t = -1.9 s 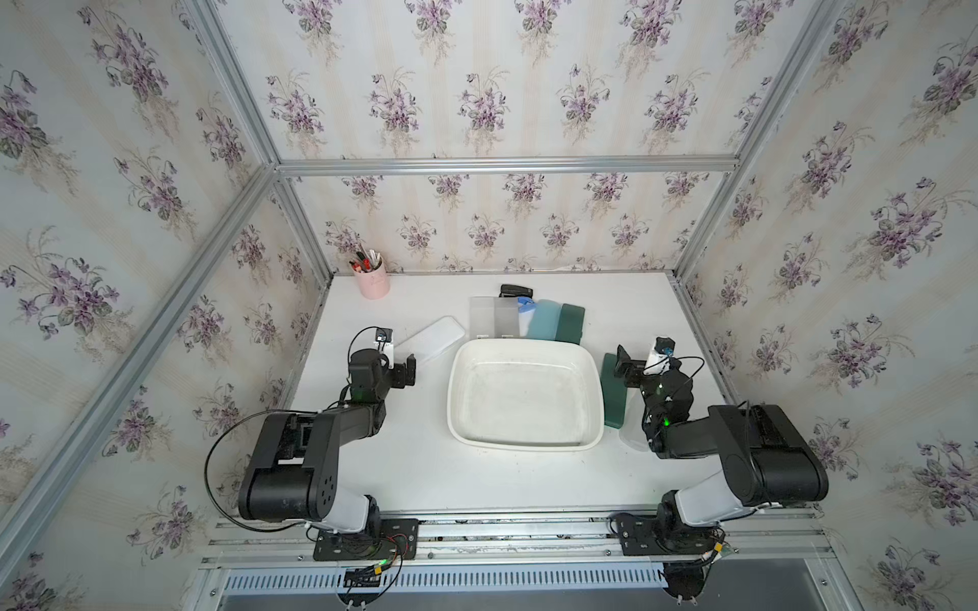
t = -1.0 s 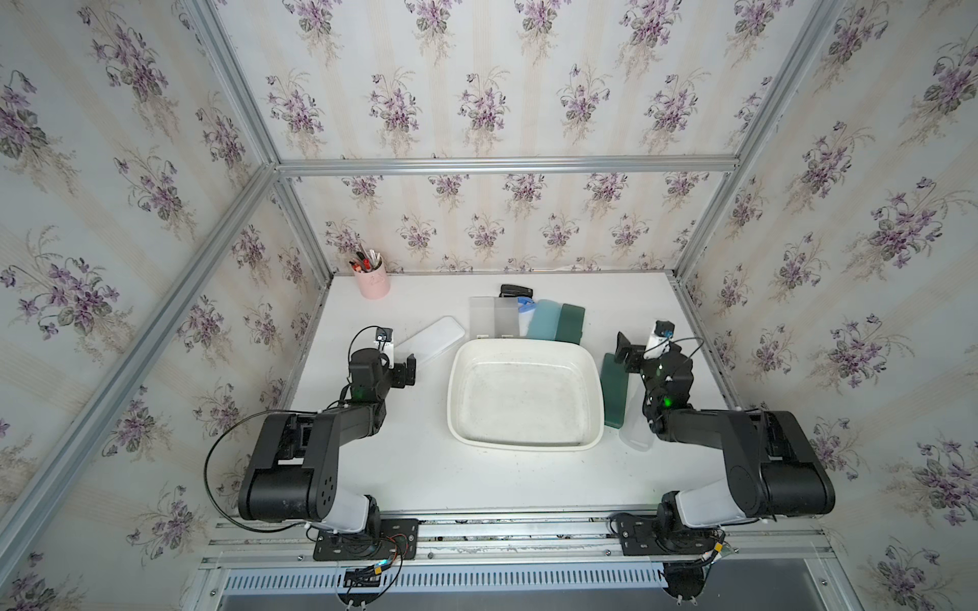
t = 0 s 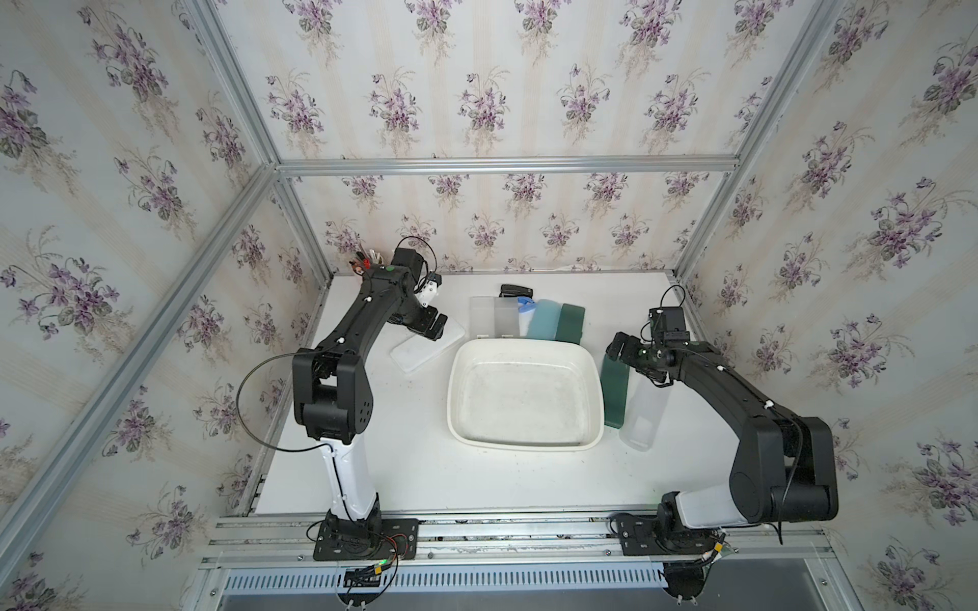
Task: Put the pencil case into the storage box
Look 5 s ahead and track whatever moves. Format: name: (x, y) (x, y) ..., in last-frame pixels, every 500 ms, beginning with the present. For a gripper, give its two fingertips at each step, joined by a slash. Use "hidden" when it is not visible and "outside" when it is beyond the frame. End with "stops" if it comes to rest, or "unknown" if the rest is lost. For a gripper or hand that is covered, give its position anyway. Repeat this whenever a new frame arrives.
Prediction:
white pencil case: (428, 344) (427, 344) (427, 344) (428, 344) (429, 344) (427, 336) (424, 332) (455, 359) (483, 384) (490, 382) (495, 381)
robot's left gripper: (409, 323)/(440, 335) (415, 322)/(435, 342) (424, 333)/(441, 354) (429, 334)/(445, 356) (425, 333)/(444, 354) (420, 327)/(441, 346) (407, 320)/(437, 334) (456, 344)/(494, 352) (464, 374)/(503, 376) (465, 381)/(502, 382) (478, 386)/(515, 381)
robot's right gripper: (608, 350)/(641, 366) (601, 344)/(633, 359) (594, 341)/(626, 356) (594, 341)/(626, 356) (594, 339)/(626, 354) (597, 340)/(629, 356) (601, 337)/(633, 354) (601, 351)/(635, 366) (609, 360)/(642, 380) (596, 360)/(629, 378) (536, 383)/(551, 386)

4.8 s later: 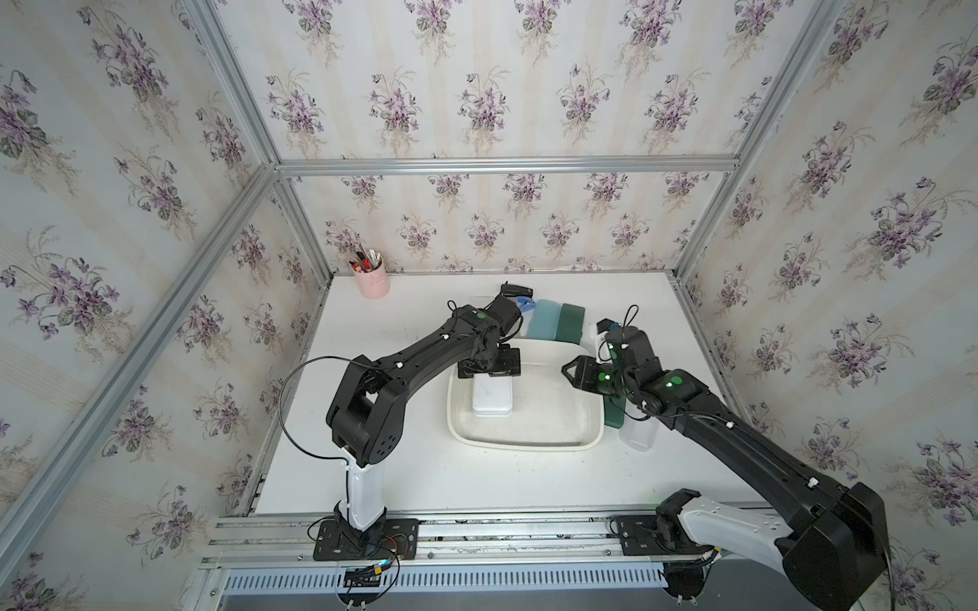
white pencil case: (494, 380) (498, 381) (502, 383) (508, 393) (507, 399) (501, 397) (497, 396) (486, 397) (471, 399) stops
cream storage box: (526, 394) (526, 394) (526, 394) (526, 394) (526, 394) (526, 394) (526, 394) (514, 393) (499, 393) stops
robot's left gripper: (474, 375)/(512, 373) (481, 384)/(518, 376) (487, 381)/(524, 370) (481, 382)/(519, 373) (461, 362)/(500, 354) (420, 366)/(461, 366) (420, 371)/(460, 374) (424, 383)/(459, 386) (399, 361)/(439, 364) stops
robot's right gripper: (562, 370)/(575, 373) (520, 387)/(542, 392) (507, 387)/(520, 391) (518, 393)/(526, 396) (519, 398)/(528, 402) (497, 389)/(518, 398) (550, 376)/(577, 388) (578, 388)/(595, 395) (544, 356)/(572, 367) (594, 379)/(629, 397) (598, 384)/(619, 393)

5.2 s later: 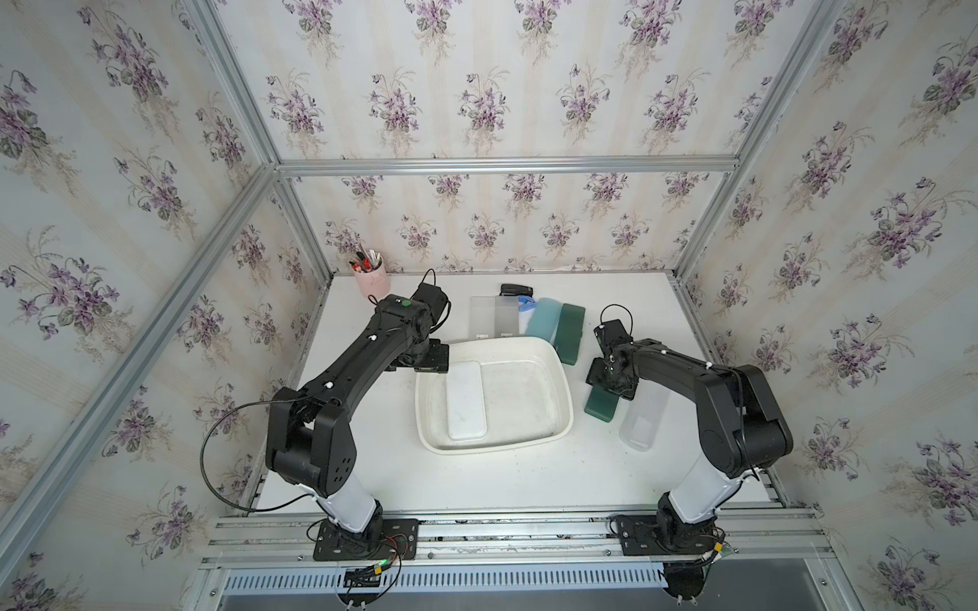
white pencil case: (466, 400) (466, 400) (465, 398) (460, 399) (447, 404) stops
dark green pencil case: (608, 386) (562, 344) (525, 370) (494, 390) (477, 394) stops
translucent pencil case: (645, 411) (645, 411) hidden hidden hidden hidden (645, 411) (647, 409) (640, 404) (634, 400) (622, 381)
robot's left gripper: (396, 368)/(437, 369) (395, 368)/(436, 369) (391, 376)/(432, 377) (385, 383)/(427, 380) (381, 393)/(423, 387) (382, 392)/(424, 386) (389, 392)/(430, 387) stops
robot's right gripper: (595, 380)/(619, 390) (547, 343)/(574, 349) (496, 383)/(522, 383) (479, 393)/(504, 389) (456, 396)/(484, 392) (478, 382)/(510, 382) (606, 399)/(641, 420) (625, 398)/(661, 420) (620, 394)/(652, 412) (618, 393)/(644, 407) (604, 372)/(632, 385)

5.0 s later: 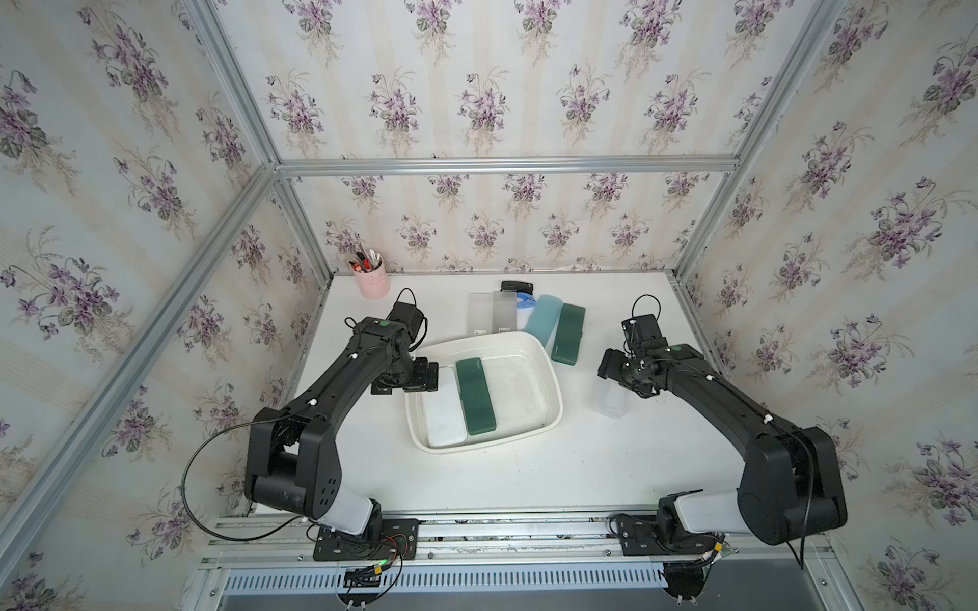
white pencil case: (443, 405) (443, 405) (443, 405) (443, 405) (443, 405) (443, 405) (435, 402) (422, 391) stops
cream storage box: (483, 391) (483, 391) (483, 391) (483, 391) (483, 391) (483, 391) (475, 389) (460, 382) stops
dark green pencil case: (475, 396) (475, 396) (475, 396) (475, 396) (474, 396) (474, 396) (466, 394) (454, 386) stops
translucent pencil case: (620, 379) (533, 344) (523, 369) (513, 385) (506, 388) (504, 388) (497, 388) (484, 386) stops
robot's left gripper: (391, 391)/(432, 389) (390, 391)/(431, 388) (384, 396)/(425, 391) (383, 397)/(424, 393) (381, 399)/(422, 395) (395, 400)/(429, 395) (400, 392)/(425, 389) (388, 375)/(416, 373) (369, 373)/(408, 372) stops
robot's right gripper: (601, 370)/(629, 381) (519, 344)/(547, 345) (501, 381)/(528, 376) (489, 388)/(518, 382) (497, 370)/(532, 367) (529, 376)/(554, 377) (518, 376)/(541, 379) (500, 379)/(527, 383) (519, 356)/(554, 365) (556, 325)/(588, 336) (553, 326)/(584, 334)

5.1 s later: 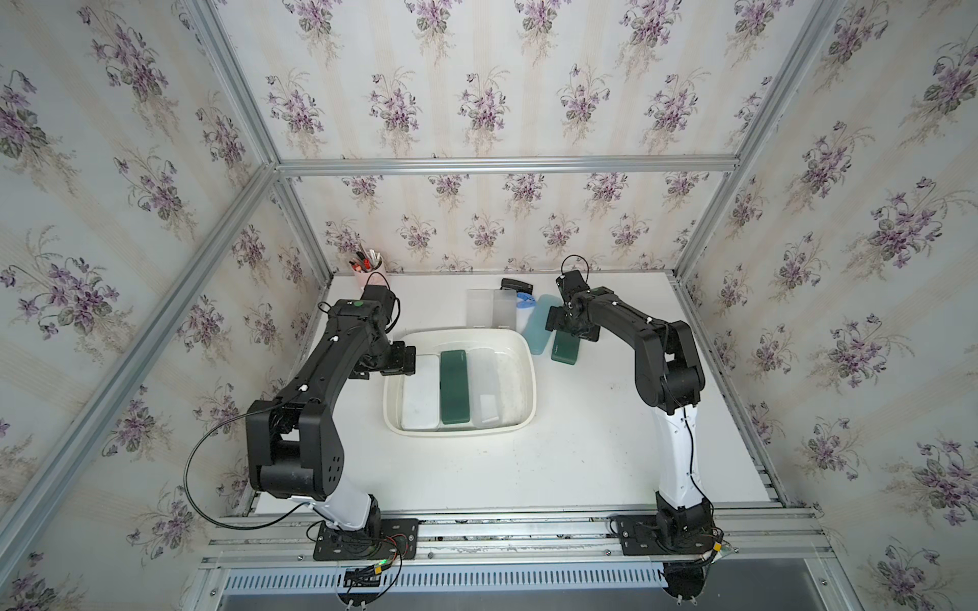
dark green pencil case: (569, 333) (567, 333) (573, 335) (589, 337) (593, 338) (593, 338) (593, 338) (596, 338) (595, 337) (561, 329) (511, 352)
light blue pencil case: (541, 325) (542, 326) (548, 333) (563, 346) stops
robot's right gripper: (553, 327)/(585, 334) (555, 325)/(582, 332) (562, 334)/(593, 342) (577, 341)/(609, 350) (587, 337)/(620, 344) (586, 335)/(618, 341) (579, 343)/(612, 348) (586, 346)/(619, 350) (590, 347)/(614, 349) (566, 332)/(591, 335) (494, 364)/(520, 364)

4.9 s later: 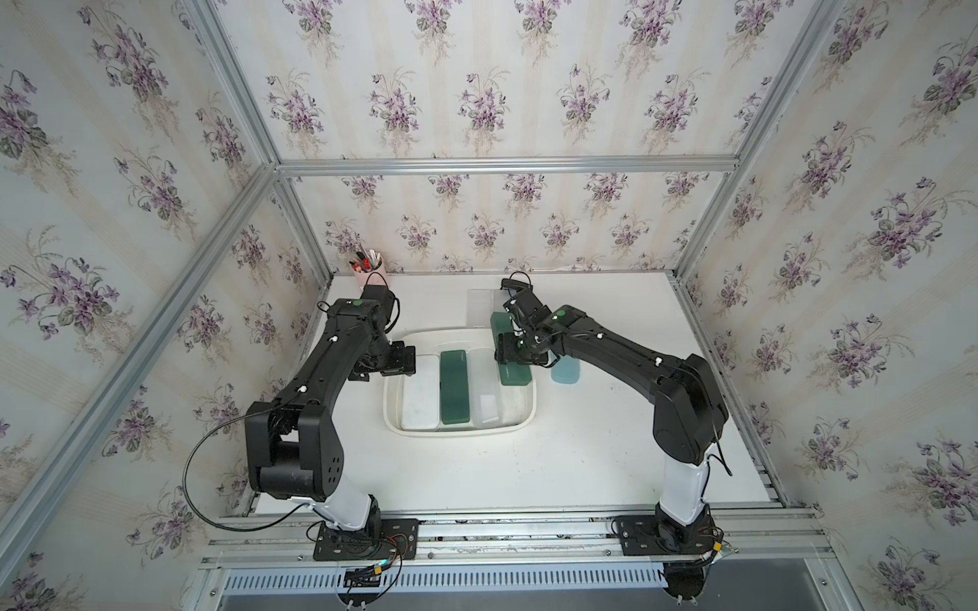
white pencil case: (422, 391) (423, 392) (425, 393) (427, 394) (428, 394) (434, 396) stops
cream storage box: (460, 382) (461, 382) (463, 382) (466, 383) (466, 383) (473, 384) (478, 385) stops
dark green pencil case: (454, 386) (456, 386) (458, 387) (459, 388) (460, 388) (466, 389) stops
dark green pencil case: (510, 348) (512, 365) (513, 377) (513, 383) (513, 386) (520, 385) (524, 383) stops
robot's right gripper: (497, 356)/(523, 357) (494, 373)/(520, 372) (501, 385)/(528, 384) (495, 381)/(532, 379) (469, 370)/(492, 368) (480, 390)/(503, 389) (479, 369)/(499, 368) (481, 383)/(506, 381) (478, 388)/(503, 385) (480, 379)/(505, 378) (486, 382)/(511, 381)

